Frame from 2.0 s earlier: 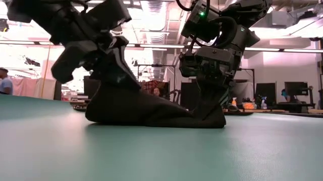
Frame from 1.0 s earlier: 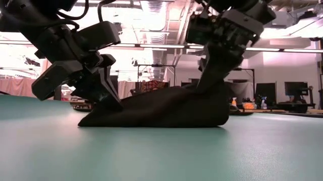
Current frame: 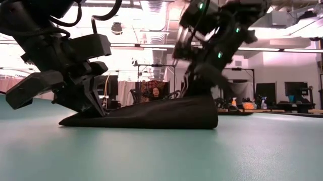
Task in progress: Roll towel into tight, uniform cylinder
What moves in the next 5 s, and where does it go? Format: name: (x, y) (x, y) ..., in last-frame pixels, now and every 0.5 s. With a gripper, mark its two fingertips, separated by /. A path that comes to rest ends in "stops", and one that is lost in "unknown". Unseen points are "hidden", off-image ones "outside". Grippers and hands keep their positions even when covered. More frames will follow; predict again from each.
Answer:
black towel: (149, 115) (144, 115) (142, 116) (140, 118) (138, 119) (138, 120) (140, 118) (142, 117) (140, 117) stops
robot's left gripper: (104, 118)/(104, 118) (101, 121)/(101, 121) (100, 121)/(100, 121) (100, 121)/(100, 121) (118, 93)/(118, 93) (115, 108)/(115, 108) (105, 118)/(105, 118) (101, 123)/(101, 123) (98, 126)/(98, 126) stops
robot's right gripper: (175, 111)/(174, 109) (176, 124)/(177, 120) (175, 79)/(174, 79) (171, 100)/(169, 98) (175, 130)/(173, 125) (175, 130)/(173, 126) (169, 99)/(167, 96) (178, 74)/(169, 68) (182, 141)/(171, 122) (199, 131)/(187, 113) (192, 129)/(186, 116)

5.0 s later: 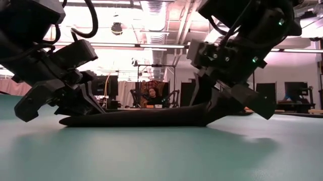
black towel: (138, 117) (140, 118) (144, 112) (138, 112) (131, 111) (126, 108) (124, 108) (124, 108) (126, 111) (128, 115) (129, 115)
robot's left gripper: (98, 128)/(98, 128) (104, 125)/(104, 125) (100, 128)/(100, 128) (90, 135)/(90, 135) (89, 135)/(89, 135) (92, 111)/(92, 111) (112, 35)/(112, 35) (114, 72)/(114, 72) (103, 97)/(103, 97) (96, 110)/(96, 110) (103, 112)/(103, 112)
robot's right gripper: (193, 129)/(186, 115) (195, 127)/(194, 126) (200, 105)/(199, 105) (194, 109)/(193, 109) (190, 121)/(189, 121) (189, 127)/(189, 128) stops

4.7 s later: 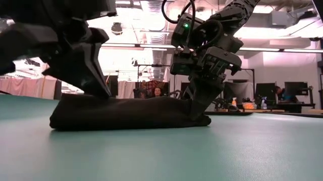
black towel: (127, 113) (131, 117) (133, 117) (134, 115) (132, 116) (130, 118) (128, 115) (129, 114) stops
robot's left gripper: (110, 95)/(110, 95) (94, 122)/(94, 122) (91, 125)/(91, 125) (90, 126)/(90, 126) (89, 126)/(89, 126) (88, 127)/(88, 127) (88, 137)/(88, 137) (91, 137)/(91, 137) (95, 138)/(95, 138) (98, 69)/(98, 69) (95, 26)/(95, 26)
robot's right gripper: (189, 129)/(189, 129) (190, 129)/(189, 129) (187, 122)/(184, 123) (192, 77)/(187, 82) (179, 86)/(176, 86) (177, 124)/(177, 124) (174, 126)/(173, 126) (170, 125)/(169, 125) (180, 132)/(180, 131) (171, 78)/(171, 78) (195, 21)/(194, 22)

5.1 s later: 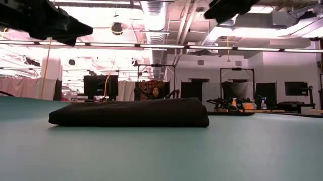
robot's left gripper: (92, 28)/(92, 28) outside outside outside outside (87, 11)/(87, 11) (96, 48)/(96, 48) (108, 93)/(108, 93) (108, 106)/(108, 106) (98, 116)/(98, 116) (99, 116)/(99, 116)
robot's right gripper: (203, 18)/(202, 19) outside (253, 8)/(252, 9) (233, 27)/(232, 28) (206, 56)/(205, 57) (189, 52)/(188, 52) (169, 89)/(168, 89) (172, 117)/(171, 117) stops

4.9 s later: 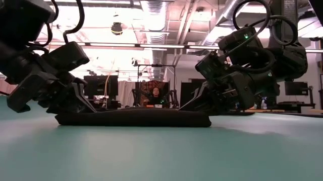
black towel: (133, 118) (132, 117) (133, 117) (137, 117) (139, 117) (139, 117) (139, 117) (137, 118) (137, 118) (135, 116) (152, 116)
robot's left gripper: (96, 122)/(96, 122) (112, 88)/(112, 88) (111, 92)/(111, 92) (104, 133)/(104, 133) (97, 138)/(97, 138) (96, 139)/(96, 139) (96, 139)/(96, 139) (96, 139)/(96, 139) (95, 140)/(95, 140) (94, 139)/(94, 139) (99, 131)/(99, 131)
robot's right gripper: (172, 117)/(171, 118) (172, 119)/(172, 119) (172, 119)/(171, 119) (172, 118)/(171, 118) (174, 118)/(174, 118) (172, 63)/(171, 63) (196, 88)/(182, 85) (191, 138)/(180, 127) (190, 154)/(185, 142) (188, 136)/(188, 136) (209, 124)/(210, 125)

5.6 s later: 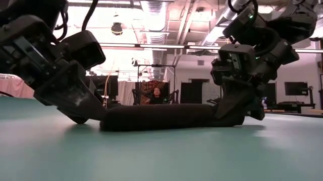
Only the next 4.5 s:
black towel: (172, 117) (171, 114) (173, 115) (172, 115) (172, 114) (171, 108) (169, 108) (170, 110) (173, 110) (173, 111)
robot's left gripper: (94, 125)/(94, 125) (103, 67)/(103, 67) (123, 76)/(123, 76) (128, 97)/(128, 97) (127, 132)/(127, 132) (115, 141)/(115, 141) (112, 140)/(112, 140) (113, 128)/(113, 128) (124, 61)/(124, 61) (161, 94)/(161, 94)
robot's right gripper: (216, 127)/(217, 129) (216, 127)/(218, 129) (218, 120)/(219, 123) (216, 118)/(217, 121) (215, 115)/(215, 118) (212, 101)/(213, 104) (214, 116)/(215, 118) (214, 120)/(215, 122) stops

